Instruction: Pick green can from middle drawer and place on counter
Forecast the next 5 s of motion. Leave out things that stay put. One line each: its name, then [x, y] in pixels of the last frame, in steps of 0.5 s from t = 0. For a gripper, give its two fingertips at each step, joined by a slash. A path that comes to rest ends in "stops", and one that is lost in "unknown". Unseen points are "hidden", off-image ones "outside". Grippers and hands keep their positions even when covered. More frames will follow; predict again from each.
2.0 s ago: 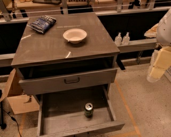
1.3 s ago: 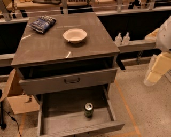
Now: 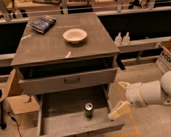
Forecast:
robot gripper: [110, 117]/[119, 83] [110, 120]/[120, 89] [110, 124]/[122, 94] [108, 127]/[120, 100] [102, 129]/[114, 104] [97, 128]/[109, 103] [92, 125]/[103, 102] [90, 124]/[101, 102] [87, 122]/[98, 101] [85, 120]/[94, 103] [83, 117]/[89, 104]

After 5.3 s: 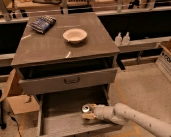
green can: [86, 112] [88, 111] [95, 107] [106, 102] [113, 97] [113, 94] [115, 83] [112, 68] [108, 53] [104, 43] [95, 40]
robot gripper: [82, 116]/[86, 105] [83, 113]/[88, 103] [90, 109]/[96, 100] [100, 103]/[107, 94] [107, 98]/[114, 90] [107, 94]/[114, 86] [109, 83]/[117, 76] [106, 68]/[114, 60] [103, 53]/[111, 43] [98, 41]/[106, 32] [89, 39]/[97, 30]

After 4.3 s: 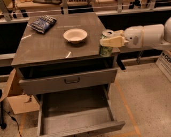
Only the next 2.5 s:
green can: [106, 43] [98, 41] [90, 39] [83, 38] [83, 39] [84, 39]
robot gripper: [100, 42]/[108, 33] [92, 40]/[100, 31] [84, 37]/[91, 29] [77, 37]/[84, 28] [76, 39]/[83, 30] [81, 42]/[94, 27]

